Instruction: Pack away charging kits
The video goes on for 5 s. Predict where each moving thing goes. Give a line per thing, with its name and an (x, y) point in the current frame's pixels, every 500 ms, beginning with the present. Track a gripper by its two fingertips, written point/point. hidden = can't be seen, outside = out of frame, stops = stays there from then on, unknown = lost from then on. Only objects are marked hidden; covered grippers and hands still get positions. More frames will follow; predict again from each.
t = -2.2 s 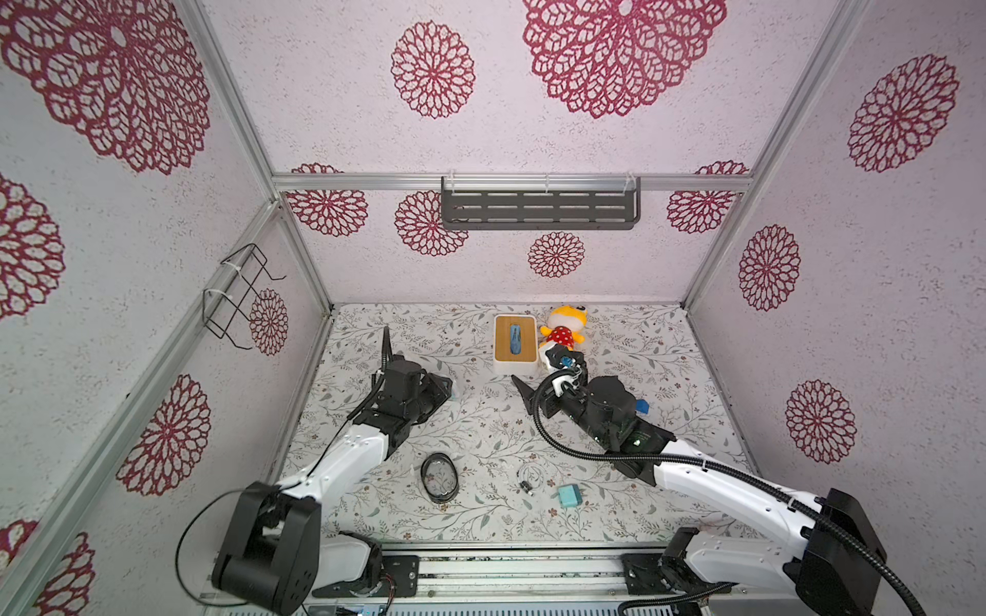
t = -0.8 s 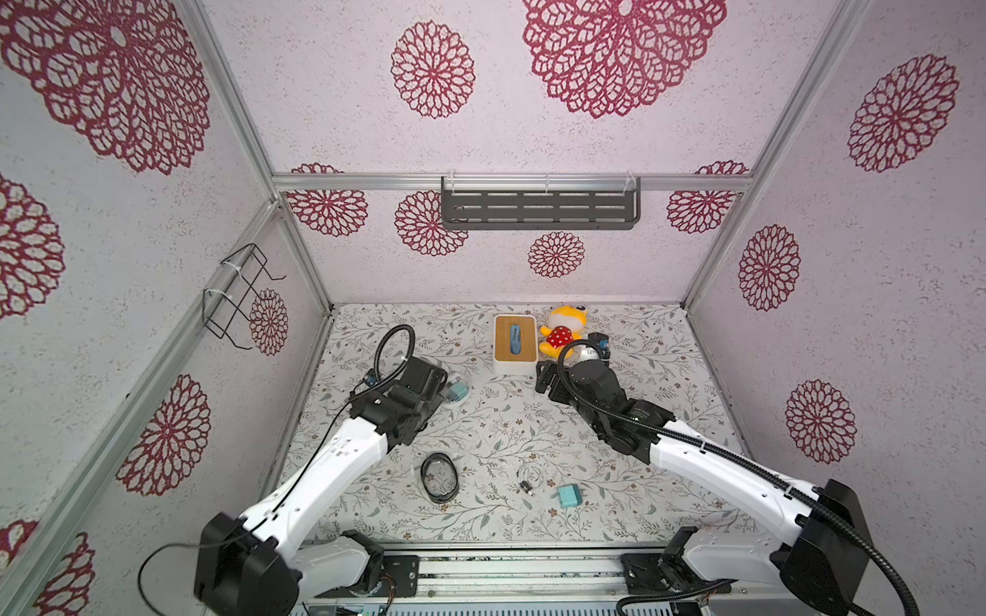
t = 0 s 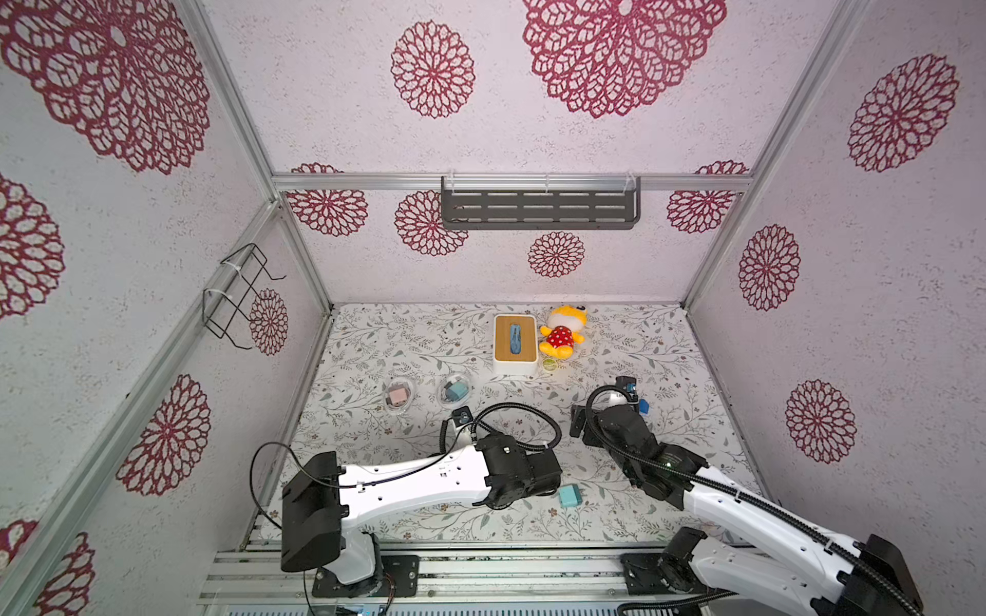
robot's left gripper: (447, 467)/(483, 452) (435, 474)/(463, 461) (449, 471)/(473, 462) (446, 475)/(464, 468) (445, 476)/(461, 470) (443, 477)/(455, 472) (449, 470)/(450, 469) (458, 468)/(459, 467) (464, 463)/(466, 463) stops
robot's right gripper: (573, 408)/(612, 416) (577, 414)/(617, 421) (567, 423)/(606, 428) (569, 420)/(607, 425) (568, 422)/(606, 427) (565, 425)/(603, 429) (563, 434)/(588, 437) (545, 460)/(569, 459) (535, 466)/(555, 464) (529, 460)/(541, 459) (529, 466)/(543, 465)

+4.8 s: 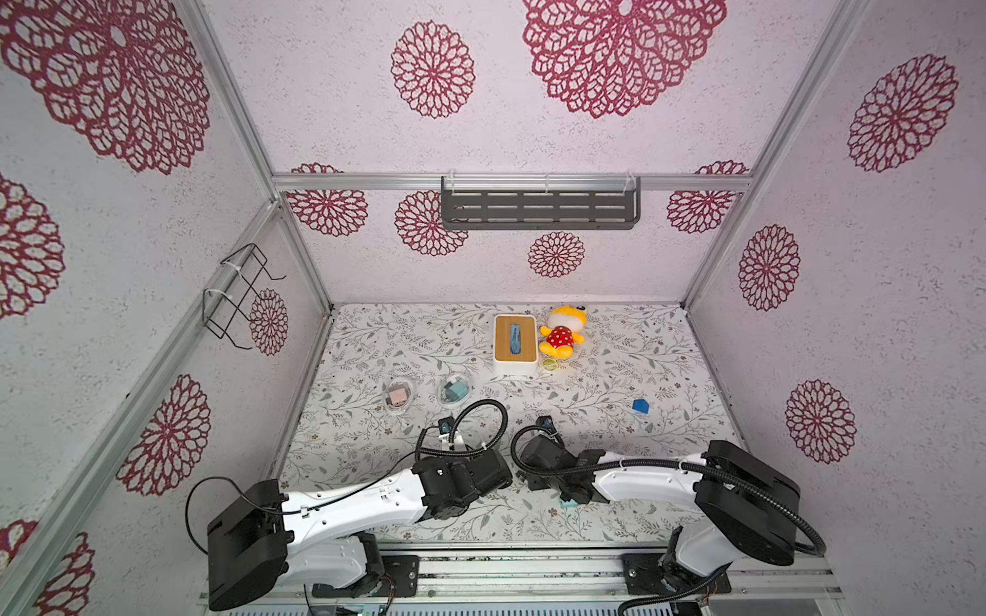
robot's left gripper: (466, 464)/(467, 463) (465, 462)/(467, 461) (475, 458)/(477, 458) (494, 456)/(495, 456) (504, 455)/(506, 455) (513, 454)/(515, 454) stops
robot's right gripper: (529, 468)/(545, 466) (535, 462)/(536, 462) (546, 462)/(548, 462) (527, 458)/(528, 458) (520, 457)/(521, 456) (525, 460)/(527, 460) (523, 458)/(533, 457) (541, 458)/(551, 458) (525, 461)/(532, 461) (545, 453)/(565, 455) (579, 493)/(599, 498)

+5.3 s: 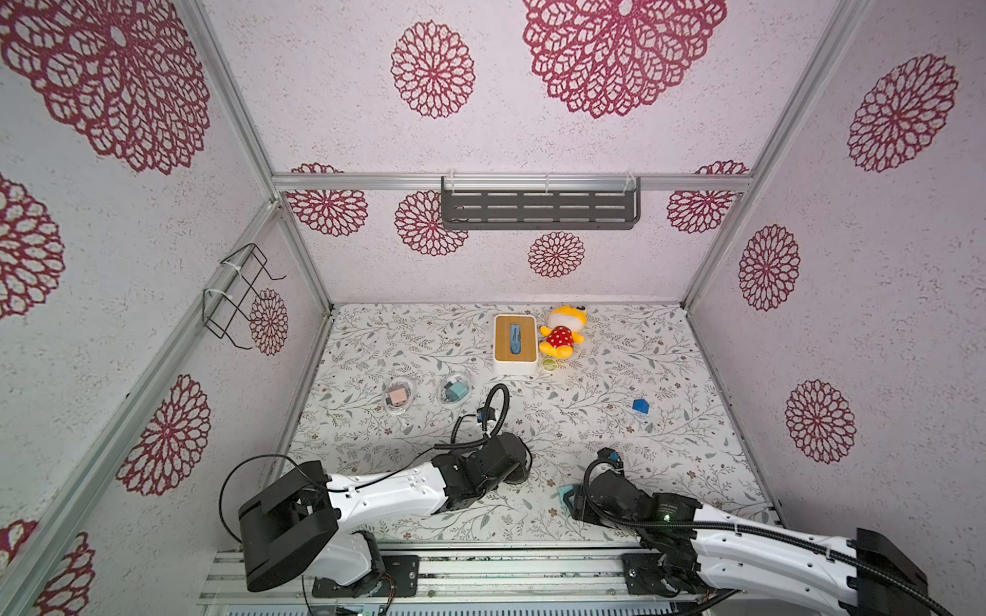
clear pouch with black rim: (513, 460) (508, 464) (505, 464) (506, 464) (508, 464) (513, 459) (519, 457) (526, 460) (531, 456) stops
teal charger cube: (569, 494) hidden hidden hidden hidden hidden hidden hidden hidden hidden (541, 456)
robot's left gripper: (516, 451)/(517, 451) (514, 453)/(515, 453) (511, 453)/(513, 452) (512, 452)/(514, 452) (514, 452)/(516, 452) (518, 455)/(519, 455) (524, 451)/(525, 451) (533, 450)/(534, 450) stops
robot's right gripper: (565, 500)/(585, 504) (534, 478)/(557, 481) (532, 474)/(569, 474) (552, 481)/(577, 480) (548, 475)/(565, 474) (527, 458)/(542, 458) (536, 461)/(551, 462) (532, 458)/(546, 458) (535, 461)/(553, 461) (535, 460)/(555, 460) (567, 472)/(577, 473)

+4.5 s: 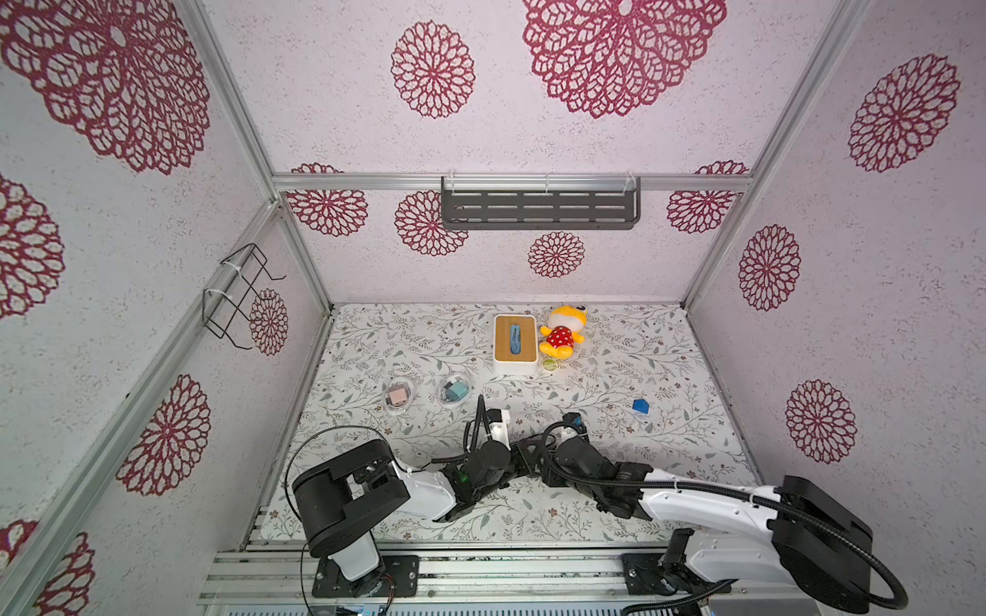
clear pouch with black rim: (533, 454) (536, 454) (531, 451) (512, 439) (494, 430) (493, 433) (492, 434) (493, 434) (497, 436) (507, 434) (509, 435)
teal charger cube: hidden (541, 455) (541, 454) hidden (497, 426) (494, 432) (492, 436) (495, 437) (500, 439) (507, 440) (510, 440)
robot's left gripper: (541, 445)/(542, 444) (540, 449)/(541, 449) (508, 435)/(521, 432) (422, 432)/(458, 419) (422, 439)/(458, 431) (440, 434)/(470, 427) (456, 437)/(482, 431) (471, 431)/(493, 426) (480, 432)/(499, 429) (495, 439)/(514, 437) (491, 436)/(513, 433)
robot's right gripper: (537, 459)/(555, 459) (567, 473)/(577, 475) (551, 463)/(561, 465) (526, 440)/(536, 441) (496, 425)/(504, 424) (515, 437)/(528, 436) (503, 432)/(520, 432) (503, 431)/(519, 431) (511, 431)/(521, 431) (518, 425)/(527, 426) (520, 429)/(525, 430)

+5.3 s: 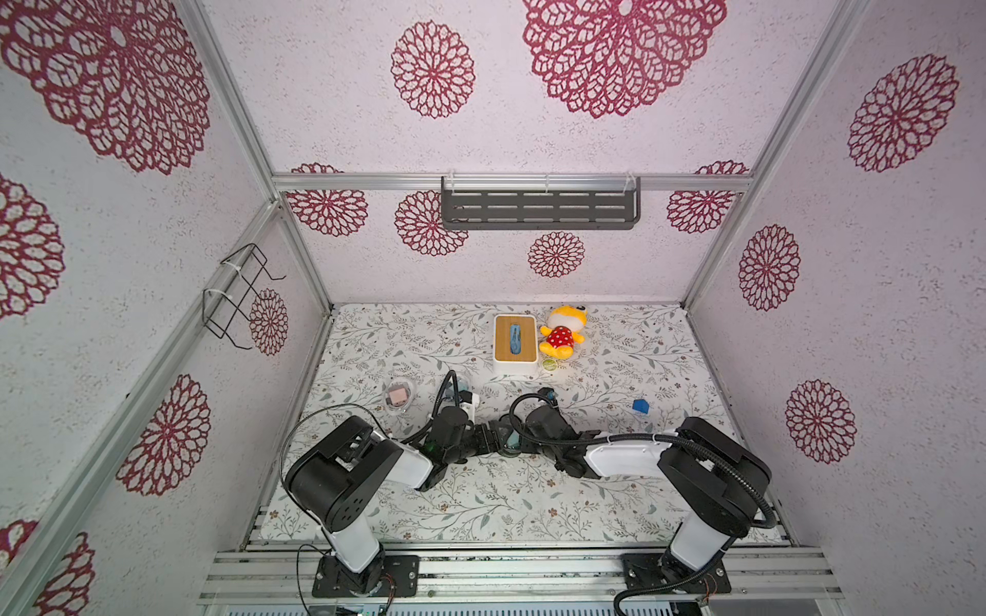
clear pouch with black rim: (510, 436) (510, 436) (511, 436) (512, 435) (512, 434) (510, 433) (485, 391) (444, 400) (437, 414) (457, 415) (459, 414)
teal charger cube: (512, 440) (512, 440) (514, 440) (514, 440) (512, 440) (512, 438) (491, 398) (451, 405) (445, 419) (465, 423) (467, 421)
robot's left gripper: (490, 434)/(512, 430) (495, 432)/(514, 428) (500, 434)/(518, 429) (511, 429)/(524, 422) (511, 428)/(521, 423) (513, 427)/(519, 423) (488, 388)/(494, 384) (406, 389)/(412, 389) (443, 400)/(452, 399) (457, 401)/(468, 402) (457, 400)/(468, 400)
robot's right gripper: (521, 432)/(526, 432) (522, 432)/(524, 432) (524, 432)/(525, 432) (524, 433)/(525, 433) (524, 432)/(526, 432) (524, 431)/(531, 431) (529, 411)/(550, 411) (479, 422)/(496, 408) (461, 465)/(473, 449) (446, 471)/(458, 455) (450, 455)/(463, 442)

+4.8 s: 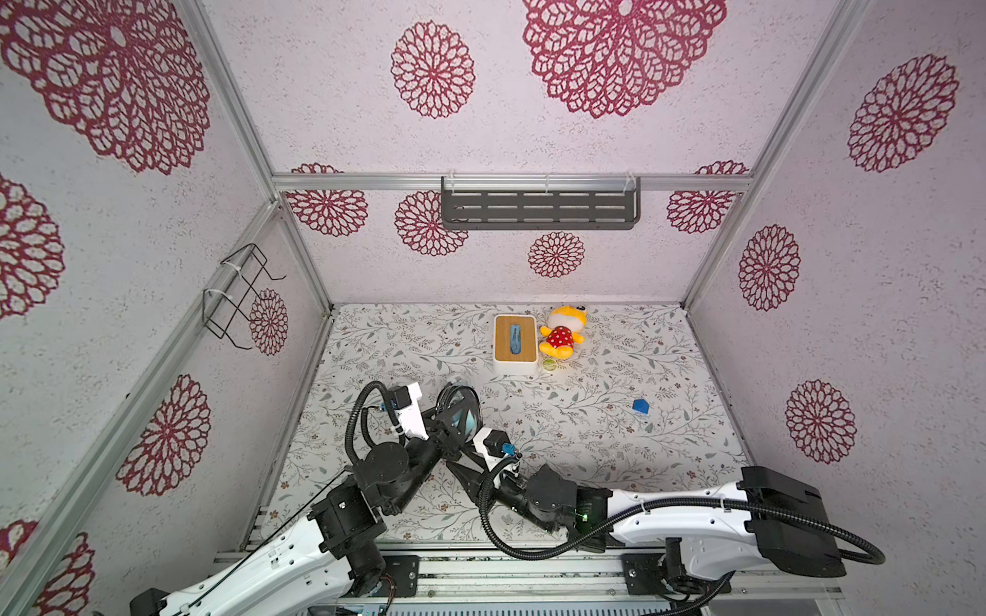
clear pouch with black rim: (459, 414) (460, 413) (460, 412) (466, 413) (474, 415) (482, 417) (498, 413) (517, 403) (513, 403) (502, 407) (494, 411)
teal charger cube: (467, 422) (468, 420) (470, 418) (476, 420) (483, 423) (491, 426) (505, 421) (523, 412) (515, 408) (503, 416) (495, 423)
robot's left gripper: (457, 401)/(468, 401) (457, 399)/(469, 400) (460, 397)/(471, 397) (458, 396)/(469, 397) (457, 401)/(468, 402) (481, 403)/(491, 403) (499, 400)/(509, 401) (520, 390)/(530, 392) (511, 406)/(537, 414) (498, 405)/(523, 413) (489, 400)/(509, 408)
robot's right gripper: (447, 463)/(460, 448) (452, 452)/(462, 442) (453, 447)/(459, 441) (459, 441)/(460, 440) (476, 443)/(477, 442) (500, 422)/(501, 421) (515, 400)/(516, 400) (535, 387)/(536, 386) (526, 389)/(527, 389) (514, 391)/(515, 390) (504, 412)/(505, 412)

